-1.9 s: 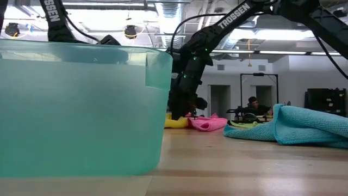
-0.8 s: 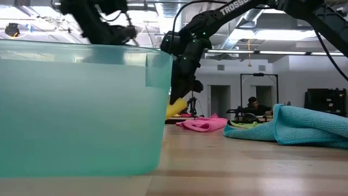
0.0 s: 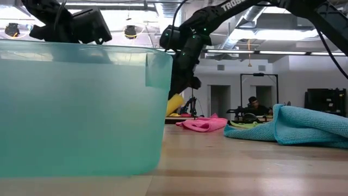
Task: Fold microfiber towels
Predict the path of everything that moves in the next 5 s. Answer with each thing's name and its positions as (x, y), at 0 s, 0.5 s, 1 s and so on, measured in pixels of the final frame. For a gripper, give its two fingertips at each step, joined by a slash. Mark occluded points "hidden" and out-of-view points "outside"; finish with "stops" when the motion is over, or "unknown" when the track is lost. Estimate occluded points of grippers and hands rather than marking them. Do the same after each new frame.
robot's left gripper: (99, 114)/(99, 114) (113, 127)/(113, 127) (122, 125)/(122, 125) (125, 100)/(125, 100) (83, 106)/(83, 106) (83, 130)/(83, 130) (100, 128)/(100, 128) (103, 126)/(103, 126) (106, 124)/(106, 124) stops
robot's right gripper: (168, 99)/(169, 100) (166, 98)/(167, 98) (150, 87)/(151, 88) (146, 85)/(147, 86) (148, 86)/(149, 87) (148, 86)/(149, 87) (142, 84)/(143, 86) (134, 79)/(136, 82) (130, 76)/(136, 84) (151, 89)/(152, 95) (150, 110)/(147, 108)

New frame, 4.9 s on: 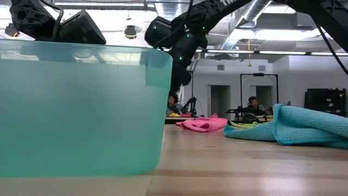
robot's left gripper: (107, 124)/(107, 124) (108, 124)/(108, 124) (108, 124)/(108, 124) (108, 123)/(108, 123) (109, 123)/(109, 123) (111, 121)/(111, 121) (112, 121)/(112, 121) (112, 120)/(112, 120) (115, 117)/(115, 117) (128, 124)/(128, 124) (100, 101)/(100, 101)
robot's right gripper: (152, 109)/(149, 108) (151, 121)/(147, 118) (152, 123)/(152, 123) (138, 99)/(138, 99) (150, 111)/(148, 111) (147, 122)/(143, 118) (152, 131)/(151, 127) (152, 119)/(152, 119) (135, 96)/(136, 96) (134, 99)/(134, 99) (139, 101)/(140, 101)

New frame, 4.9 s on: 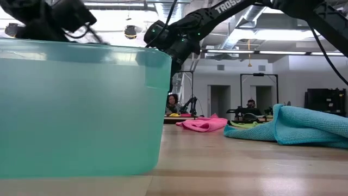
robot's left gripper: (106, 100)/(106, 100) (99, 116)/(99, 116) (107, 127)/(107, 127) (108, 128)/(108, 128) (109, 127)/(109, 127) (118, 107)/(118, 107) (118, 90)/(118, 90) (128, 110)/(128, 110) (117, 128)/(117, 128) stops
robot's right gripper: (139, 101)/(139, 101) (135, 98)/(135, 98) (129, 92)/(129, 93) (127, 91)/(128, 93) (125, 92)/(128, 96) (140, 87)/(143, 91) (146, 104)/(147, 106) (142, 97)/(143, 98) (152, 103)/(155, 105) (141, 101)/(147, 104) (140, 98)/(147, 102)

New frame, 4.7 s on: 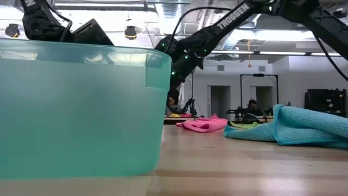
yellow microfiber towel: hidden hidden hidden (125, 122) (125, 122) (125, 122) (125, 122) (125, 122) (124, 108) (104, 42) (95, 52)
robot's left gripper: (115, 129)/(115, 129) (115, 131)/(115, 131) (112, 132)/(112, 132) (113, 96)/(113, 96) (135, 78)/(139, 73) (125, 104)/(133, 97) (122, 126)/(132, 123) (122, 132)/(125, 131) (138, 101)/(138, 101) (115, 32)/(115, 32) (108, 48)/(107, 47)
robot's right gripper: (141, 107)/(147, 108) (145, 87)/(151, 91) (161, 108)/(167, 112) (166, 87)/(171, 95) (198, 45)/(202, 55) (217, 18)/(223, 26) (227, 14)/(232, 23) (227, 10)/(232, 19) (235, 0)/(239, 10) outside outside

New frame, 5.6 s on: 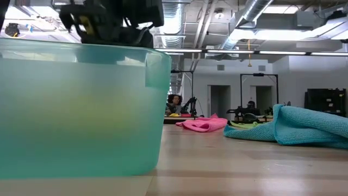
yellow microfiber towel: (90, 112) (90, 117) (90, 120) (90, 120) (90, 120) (90, 120) (90, 120) (90, 120) (90, 120) (91, 121) (93, 122)
translucent teal plastic bin: (80, 109) (80, 109) (80, 109) (80, 109) (80, 109) (80, 109) (80, 109) (80, 109) (79, 109) (76, 110) (72, 112)
robot's left gripper: (99, 102)/(98, 101) (115, 105)/(111, 100) (112, 50)/(109, 38) (94, 48)/(87, 36) (95, 48)/(89, 36) (86, 56)/(79, 44) (73, 91)/(66, 86) (82, 99)/(78, 97) (89, 100)/(86, 98) (96, 100)/(94, 100) (92, 101)/(89, 102)

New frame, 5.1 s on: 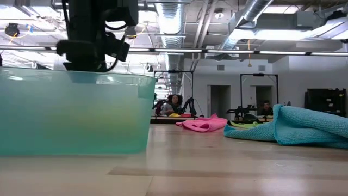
yellow microfiber towel: (94, 122) (94, 122) (94, 122) (94, 122) (91, 122) (80, 122) (68, 122) (57, 122) (48, 122) stops
translucent teal plastic bin: (72, 112) (72, 112) (72, 112) (72, 112) (71, 112) (67, 111) (63, 111) (56, 111) (52, 111) stops
robot's left gripper: (89, 100)/(85, 101) (91, 77)/(90, 73) (143, 70)/(147, 65) (181, 77)/(186, 73) (140, 98)/(145, 98) (112, 84)/(114, 83) (169, 62)/(175, 55) (133, 106)/(134, 105) (93, 87)/(93, 87) (139, 53)/(146, 48) (165, 99)/(177, 98)
robot's right gripper: outside outside outside outside outside outside outside outside (232, 3)/(234, 11) (230, 18)/(231, 22) (236, 12)/(241, 18)

